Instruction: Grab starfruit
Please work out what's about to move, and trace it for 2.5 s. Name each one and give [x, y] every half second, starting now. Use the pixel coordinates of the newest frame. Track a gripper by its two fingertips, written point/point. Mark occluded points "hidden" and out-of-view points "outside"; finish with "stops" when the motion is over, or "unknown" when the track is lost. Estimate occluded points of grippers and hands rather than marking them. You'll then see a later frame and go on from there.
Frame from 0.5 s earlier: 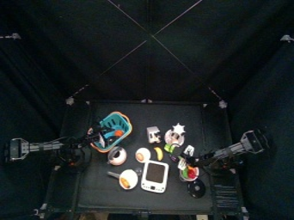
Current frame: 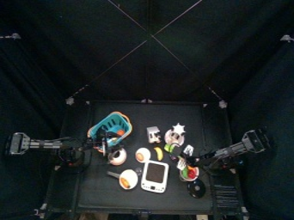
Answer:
left gripper: [121, 135]/[121, 147] [126, 137]/[124, 149] [130, 139]/[128, 151] [132, 139]/[130, 152] stops

